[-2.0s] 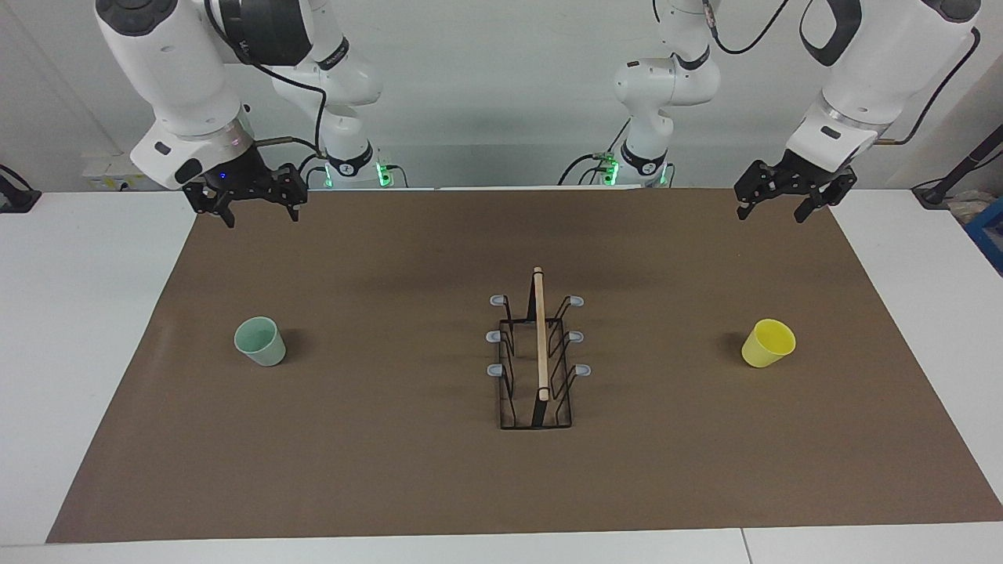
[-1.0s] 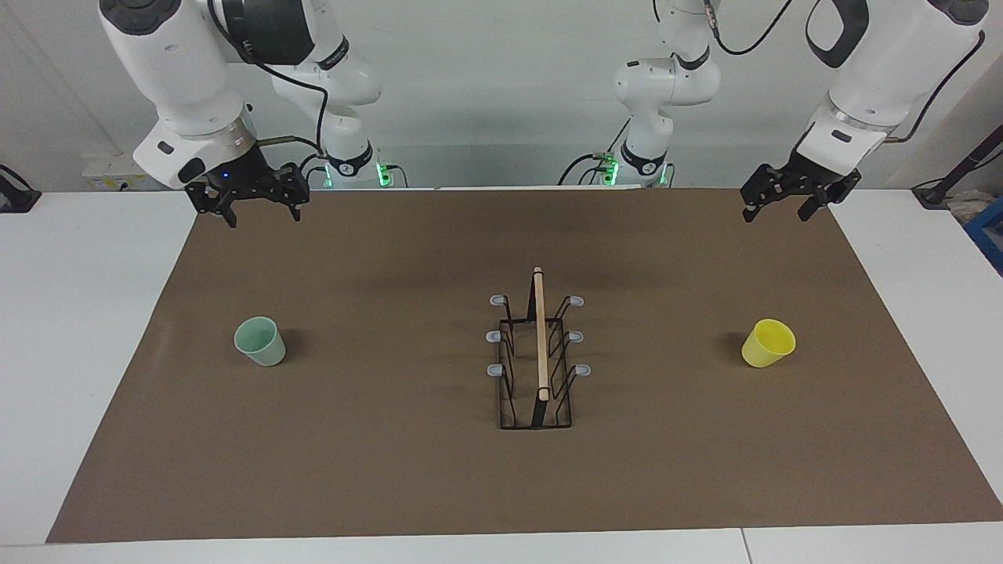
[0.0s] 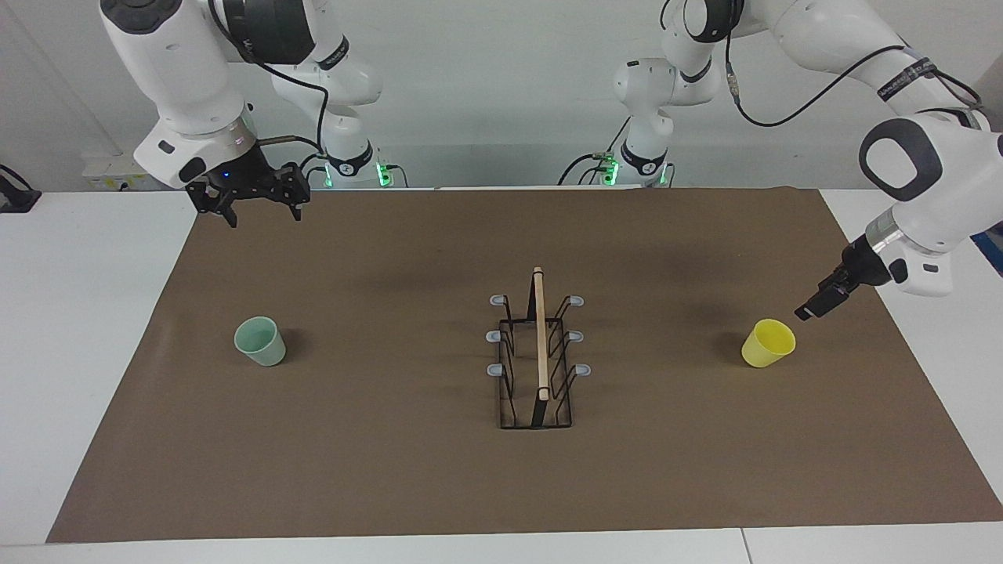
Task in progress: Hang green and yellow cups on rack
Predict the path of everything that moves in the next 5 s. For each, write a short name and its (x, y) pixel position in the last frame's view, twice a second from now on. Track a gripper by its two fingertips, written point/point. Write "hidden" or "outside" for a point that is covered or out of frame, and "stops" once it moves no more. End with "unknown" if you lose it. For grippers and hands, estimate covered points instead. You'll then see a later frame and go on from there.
yellow cup: (768, 343) (768, 343) (768, 343) (768, 343) (768, 343) (765, 345) (768, 346) (782, 346) (796, 347) (781, 338) (737, 326)
robot's left gripper: (803, 315)/(824, 289) (821, 369)/(819, 331) (808, 380)/(795, 341) (786, 368)/(765, 331) (781, 364)/(754, 328) (771, 374)/(743, 338) (766, 370)/(745, 344) (785, 372)/(761, 346) (808, 377)/(780, 352) (791, 370)/(769, 344) (743, 348)/(739, 323)
robot's right gripper: (236, 222)/(295, 217) (236, 222)/(295, 217) (228, 222)/(288, 218) (219, 235)/(276, 227) (212, 260)/(262, 241) (233, 305)/(258, 270) (233, 329)/(244, 289) (268, 345)/(268, 305) (278, 352)/(281, 314) (286, 357)/(289, 320) (284, 361)/(284, 324)

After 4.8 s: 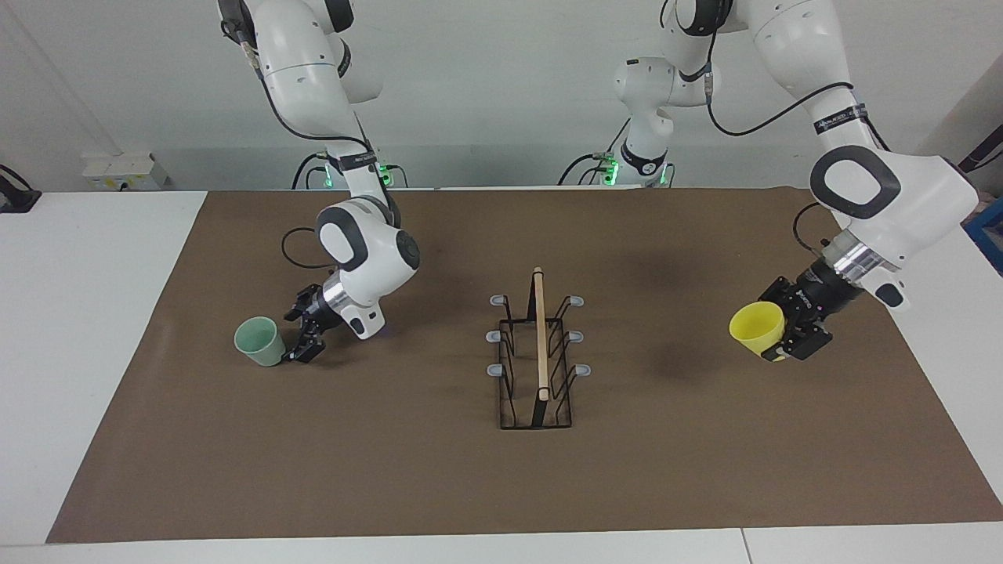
green cup: (260, 340) (260, 340) (260, 340) (256, 339) (249, 337) (245, 335) (241, 334) (234, 337) (231, 338) (276, 321) (327, 303)
yellow cup: (760, 329) (713, 323) (666, 320) (622, 311) (593, 293) (578, 295) (574, 312) stops
robot's left gripper: (766, 358)/(753, 333) (715, 342)/(720, 318) (668, 352)/(681, 329) (614, 331)/(633, 313) (587, 313)/(608, 297) (565, 307)/(595, 288) (560, 306)/(595, 287) (597, 317)/(639, 300) (643, 317)/(690, 307) (701, 280)/(749, 281) (733, 250)/(784, 254)
robot's right gripper: (285, 359)/(287, 322) (282, 362)/(279, 326) (275, 365)/(269, 328) (260, 366)/(257, 330) (254, 366)/(250, 332) (250, 363)/(247, 338) (244, 364)/(245, 339) (235, 367)/(243, 343) (224, 365)/(240, 342) (269, 352)/(288, 330) (321, 328)/(346, 308)

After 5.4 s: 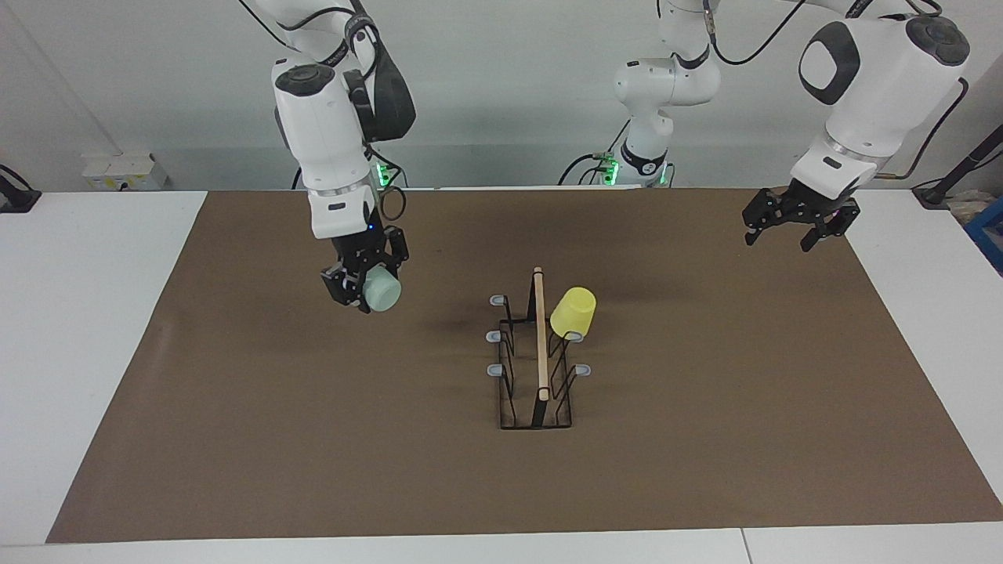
green cup: (378, 287) (399, 250) (379, 227) (340, 208) (309, 196) (337, 205) (407, 232) (461, 256) (477, 274) (496, 285) (505, 295)
robot's right gripper: (367, 310)/(394, 289) (401, 275)/(422, 247) (386, 254)/(402, 221) (361, 236)/(375, 202) (304, 215)/(320, 181) (351, 226)/(368, 192) (418, 257)/(436, 226) (465, 277)/(483, 249) (485, 291)/(505, 264) (496, 305)/(517, 278) (508, 314)/(528, 288)

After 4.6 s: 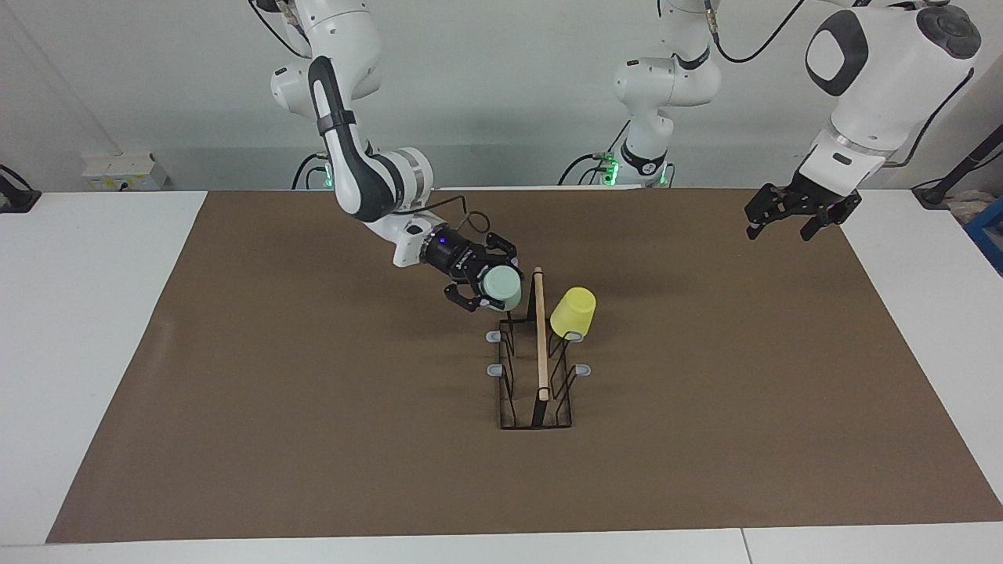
green cup: (501, 287) (506, 297) (505, 304) (502, 309) stops
robot's right gripper: (506, 307)/(526, 280) (510, 315)/(529, 289) (511, 324)/(528, 299) (503, 327)/(529, 291) (485, 319)/(516, 284) (465, 309)/(493, 276) (375, 322)/(392, 291) (338, 315)/(345, 279) (297, 301)/(322, 260) (296, 295)/(336, 261) (297, 271)/(347, 255)

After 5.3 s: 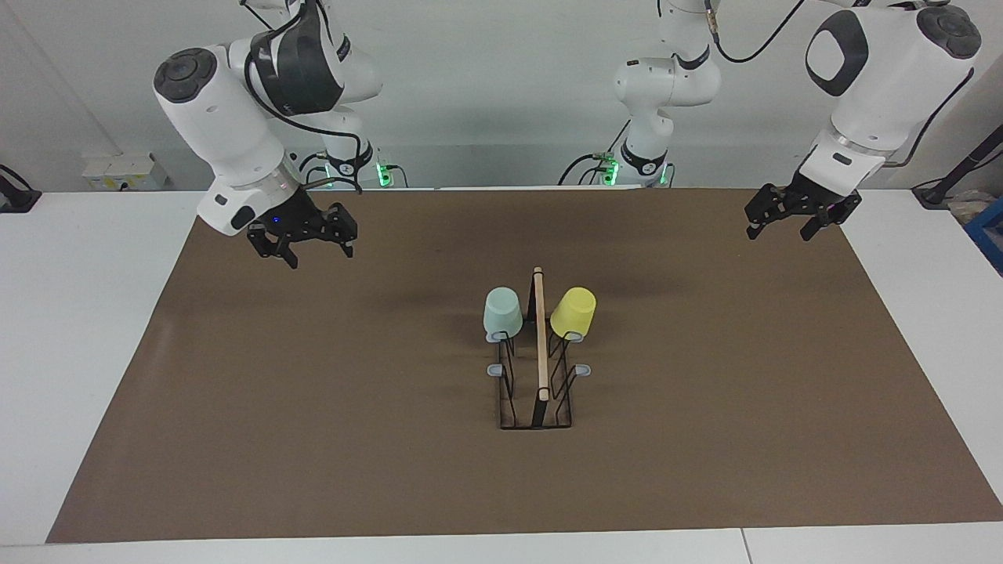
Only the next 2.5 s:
robot's left gripper: (754, 235)/(804, 235) (754, 235)/(804, 235) (754, 235)/(804, 235) (752, 235)/(802, 235) (765, 233)/(816, 232) (773, 222)/(825, 221)
robot's right gripper: (296, 264)/(347, 254) (277, 266)/(328, 258) (263, 265)/(316, 261) (262, 263)/(316, 261) (257, 262)/(309, 265) (256, 263)/(308, 266)

